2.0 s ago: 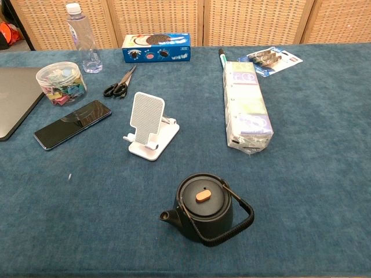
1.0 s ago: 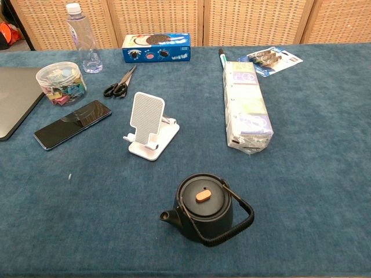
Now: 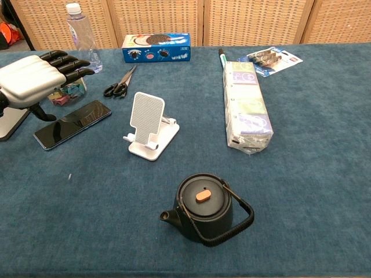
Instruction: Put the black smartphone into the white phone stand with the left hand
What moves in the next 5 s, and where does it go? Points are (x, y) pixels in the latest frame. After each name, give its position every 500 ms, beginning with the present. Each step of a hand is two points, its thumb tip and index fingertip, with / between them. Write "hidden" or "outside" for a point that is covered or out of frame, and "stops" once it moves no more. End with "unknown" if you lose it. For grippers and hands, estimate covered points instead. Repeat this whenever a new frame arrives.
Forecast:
black smartphone: (73, 125) (73, 125) (77, 129) (93, 130) (101, 132) (103, 133) (103, 133) (103, 133) (103, 133) (97, 135) (90, 129)
left robot hand: (55, 118)/(94, 72) (50, 122)/(90, 80) (59, 128)/(99, 87) (74, 135)/(115, 93) (78, 137)/(125, 96) (69, 130)/(128, 94) (74, 144)/(133, 117) (82, 151)/(134, 130) (82, 152)/(134, 132) (79, 151)/(131, 133) (72, 147)/(111, 132)

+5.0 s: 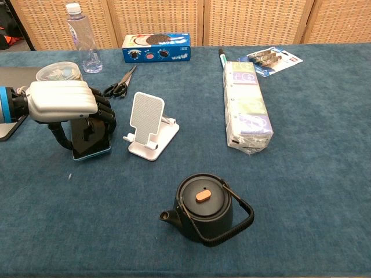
black smartphone: (90, 129) (88, 89) (111, 53) (132, 60) (136, 76) (143, 78) (153, 74) (156, 75) (157, 79) (162, 85) (161, 88)
white phone stand: (150, 126) (150, 126) (150, 126) (150, 126) (150, 126) (156, 127) (164, 127) stops
left robot hand: (72, 147)/(111, 132) (71, 112)/(111, 95) (87, 73)/(134, 68) (107, 76)/(155, 82) (114, 91)/(160, 98) (122, 93)/(168, 99) (132, 90)/(180, 94) (136, 92)/(185, 94) (137, 96)/(188, 100) (140, 103)/(193, 107) (141, 108)/(194, 111)

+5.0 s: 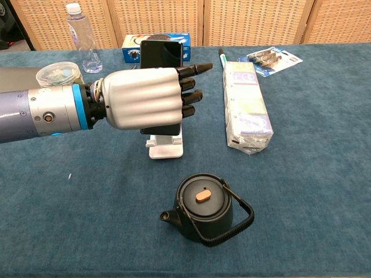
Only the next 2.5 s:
black smartphone: (161, 88) (163, 93) (163, 100) stops
left robot hand: (141, 108)/(194, 111) (143, 114)/(196, 116) (141, 114)/(199, 117) (137, 112)/(199, 113) (111, 97)/(171, 83) (74, 85)/(117, 39)

